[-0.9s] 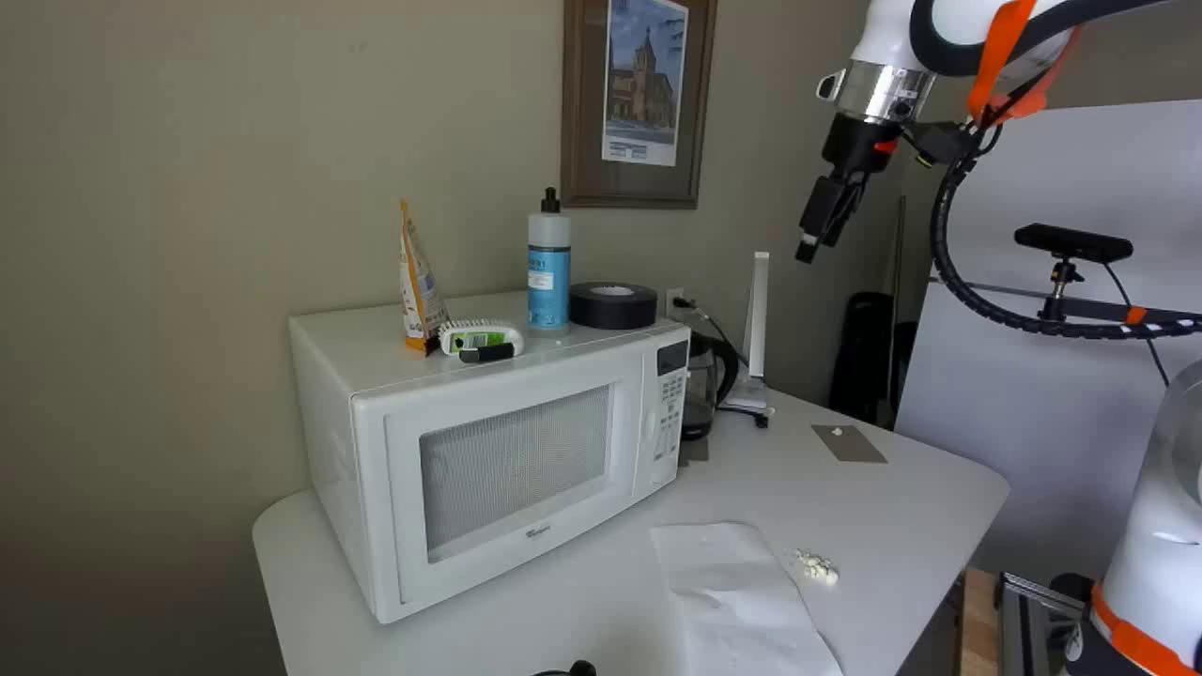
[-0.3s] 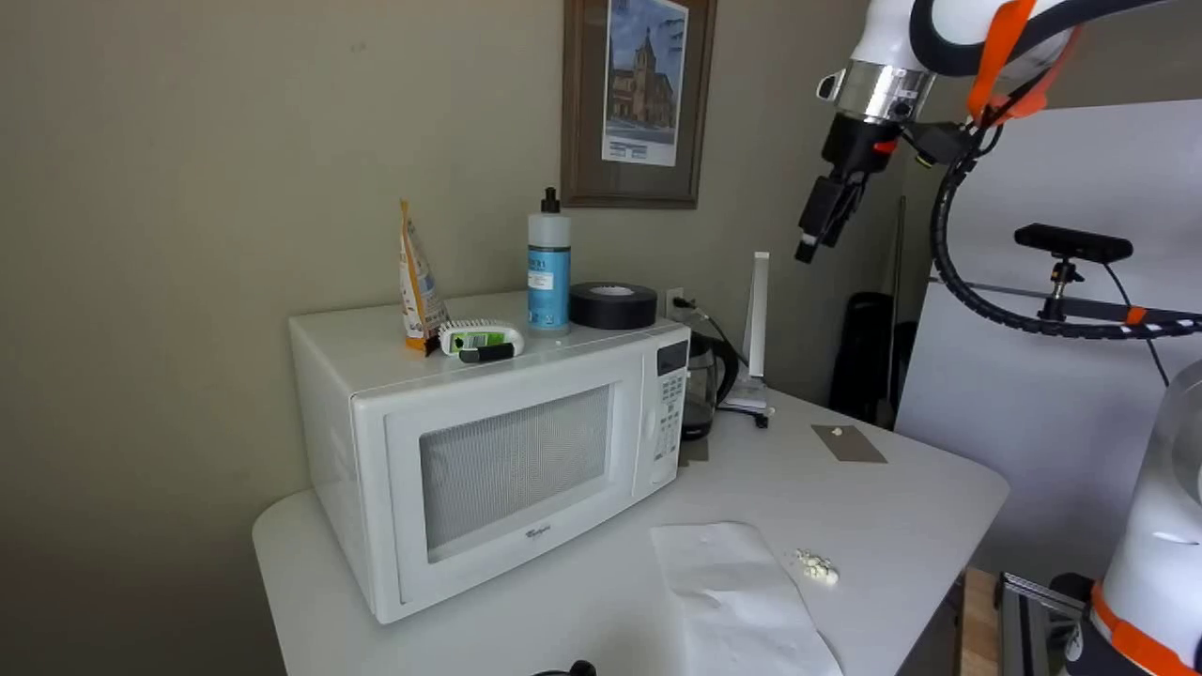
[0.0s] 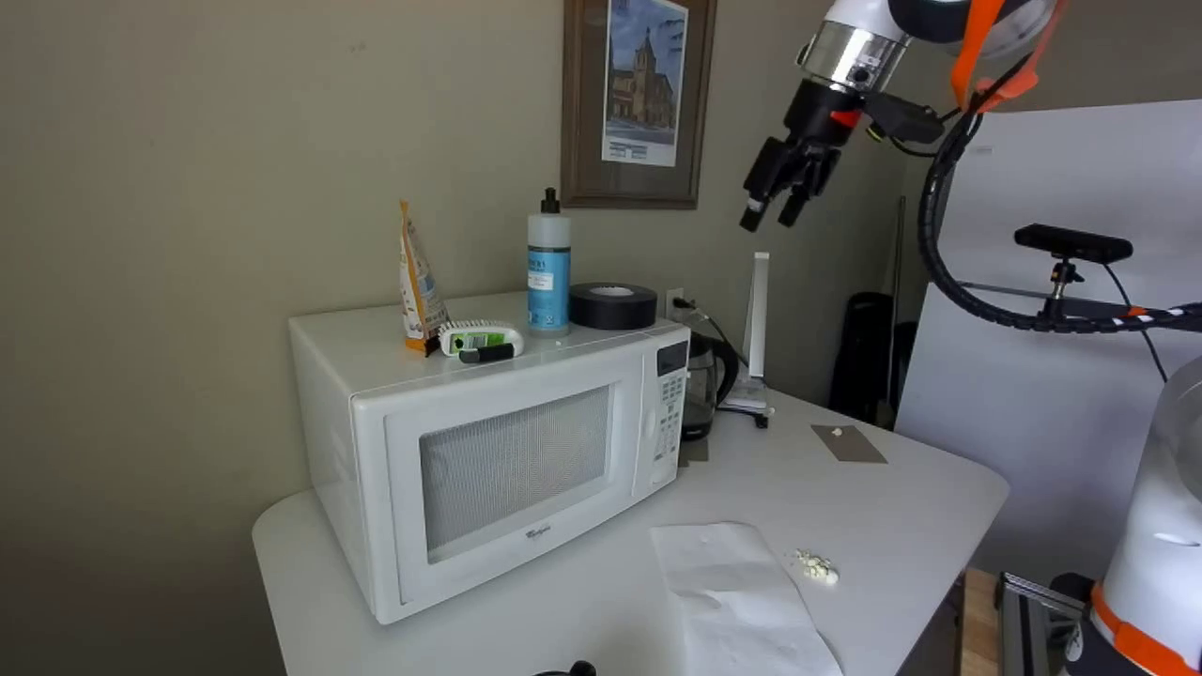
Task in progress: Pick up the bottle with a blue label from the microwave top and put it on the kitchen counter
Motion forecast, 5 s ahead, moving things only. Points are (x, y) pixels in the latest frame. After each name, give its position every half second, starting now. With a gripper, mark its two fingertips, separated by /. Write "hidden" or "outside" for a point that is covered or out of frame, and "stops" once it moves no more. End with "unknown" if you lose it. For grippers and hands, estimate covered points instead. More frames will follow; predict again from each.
bottle with blue label: (548, 269) (548, 269) (548, 269) (548, 269) (548, 269) (548, 269) (548, 269) (548, 269) (548, 269) (548, 269) (568, 239)
gripper: (785, 226)/(752, 231) (662, 150)/(612, 142) (661, 133)/(619, 124) (641, 163)/(600, 154) (617, 184)/(576, 179) (578, 200)/(540, 201) (554, 209)/(531, 210) (559, 207)/(536, 208) (564, 205)/(541, 206) (562, 208)/(549, 209) (577, 181)/(564, 180)

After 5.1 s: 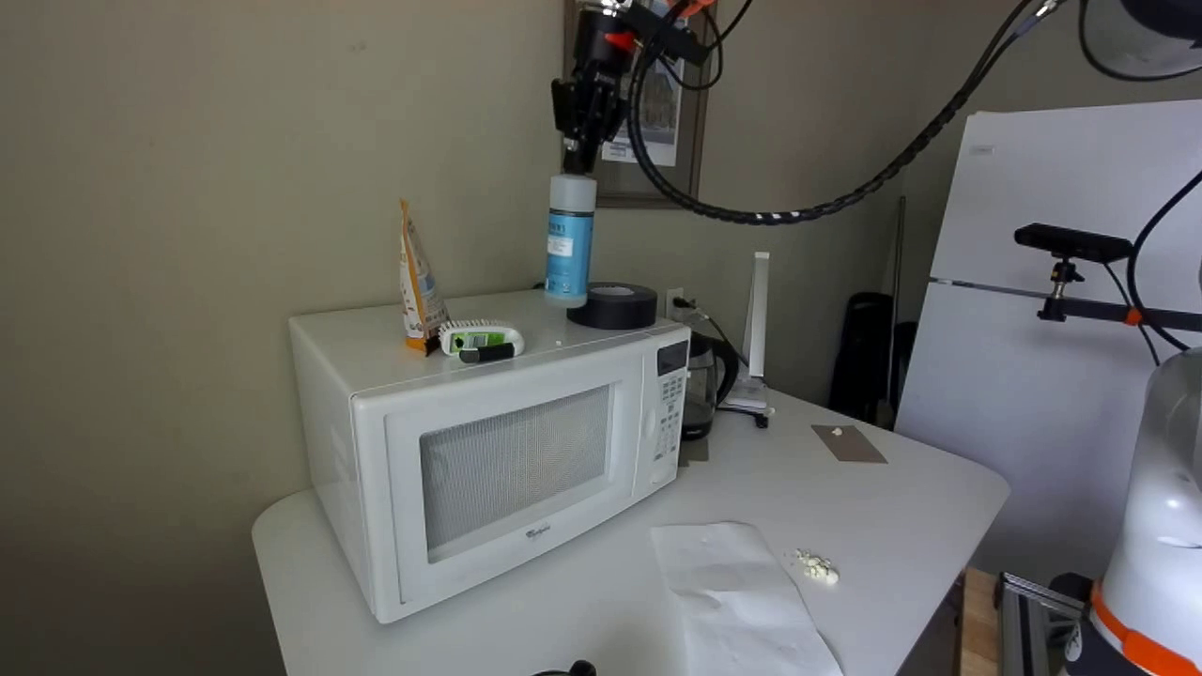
bottle with blue label: (571, 235) (654, 233) (701, 278) (747, 326) (777, 355) (777, 356) (757, 367) (721, 390) (702, 404) (701, 414) (704, 419)
gripper: (585, 172)/(572, 171) (676, 163)/(661, 160) (763, 236)/(746, 234) (789, 294)/(771, 292) (803, 304)/(789, 303) (789, 308)/(776, 309) (782, 314)/(770, 316) (736, 351)/(725, 352) (714, 362)/(703, 363) (717, 374)/(706, 376) (726, 369)/(704, 373)

